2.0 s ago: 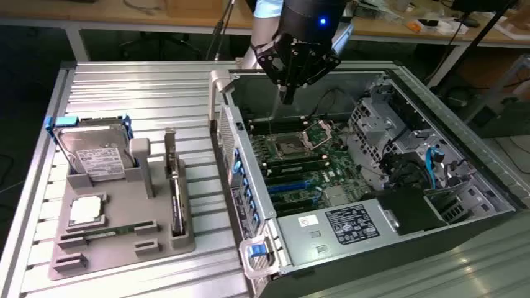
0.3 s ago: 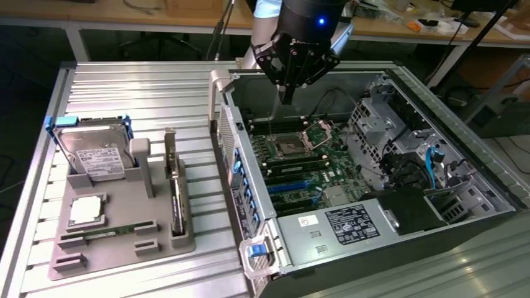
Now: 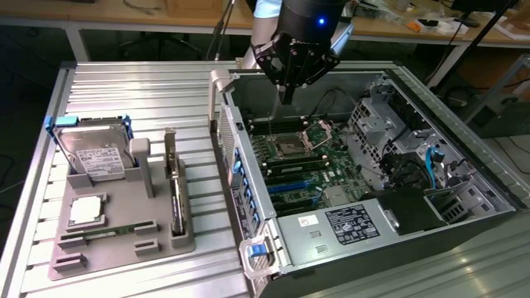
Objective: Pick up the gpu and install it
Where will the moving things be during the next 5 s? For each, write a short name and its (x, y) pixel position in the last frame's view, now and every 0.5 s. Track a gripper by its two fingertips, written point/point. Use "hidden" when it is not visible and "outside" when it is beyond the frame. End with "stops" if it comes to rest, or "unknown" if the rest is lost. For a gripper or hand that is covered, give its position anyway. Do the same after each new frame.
gripper: (285, 100)/(284, 100) (285, 100)/(284, 100) (284, 100)/(284, 100) (282, 100)/(282, 100) (280, 100)/(279, 100) (277, 100)/(276, 100) (273, 101)/(273, 101) (270, 101)/(269, 101) (266, 101)/(265, 101) (262, 101)/(261, 101) (258, 101)/(257, 101)

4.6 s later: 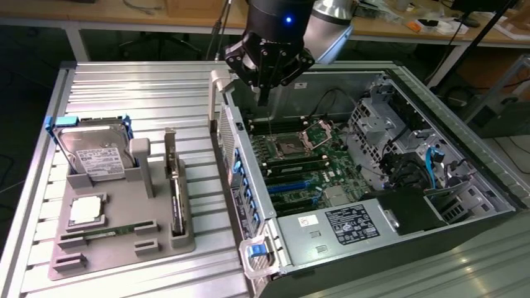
gripper: (261, 101)/(260, 101) (257, 101)/(256, 101) (253, 102)/(252, 102) (249, 102)/(249, 102) (246, 102)/(245, 102) (242, 102)/(242, 102) (239, 102)/(239, 102) (236, 103)/(236, 103) (233, 103)/(232, 103) (230, 103)/(230, 103) (227, 103)/(227, 103)

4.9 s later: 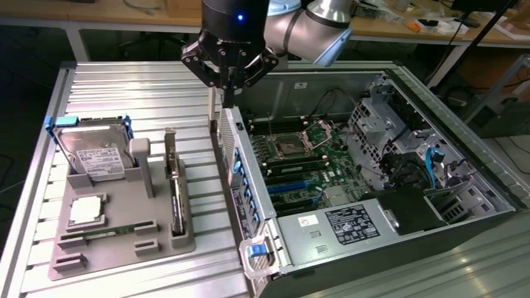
gripper: (228, 103)/(227, 103) (224, 103)/(224, 103) (221, 104)/(221, 104) (217, 104)/(217, 104) (214, 104)/(213, 104) (211, 104)/(210, 104) (208, 104)/(207, 104) (205, 105)/(204, 105) (202, 105)/(201, 105) stops

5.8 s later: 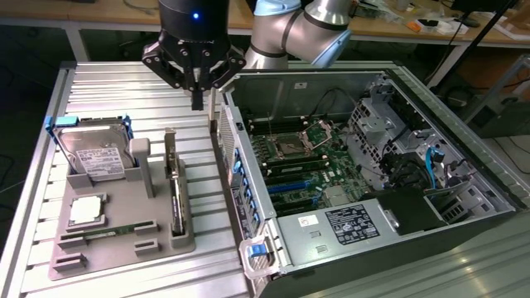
gripper: (198, 105)/(197, 105) (196, 105)/(196, 105) (194, 105)/(194, 105) (192, 105)/(192, 105) (191, 105)/(190, 105) (188, 106)/(188, 106) (187, 106)/(186, 106) (185, 106)/(184, 106) (183, 106)/(182, 106) (181, 106)/(180, 106) (178, 106)/(177, 106)

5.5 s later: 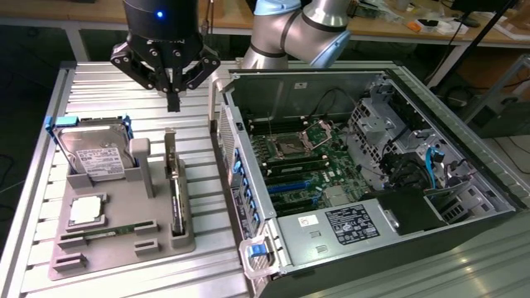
gripper: (174, 106)/(174, 106) (171, 107)/(171, 107) (169, 107)/(169, 107) (167, 107)/(167, 107) (165, 107)/(164, 107) stops

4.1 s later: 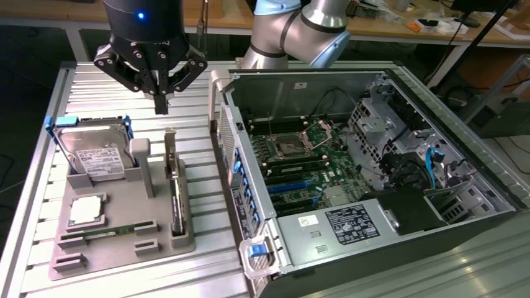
gripper: (162, 109)/(162, 109) (162, 109)/(162, 109) (162, 109)/(162, 109) (165, 109)/(159, 109) (172, 109)/(151, 109) (176, 108)/(147, 109) (176, 108)/(147, 108) (176, 109)/(147, 110) (177, 113)/(148, 114) stops

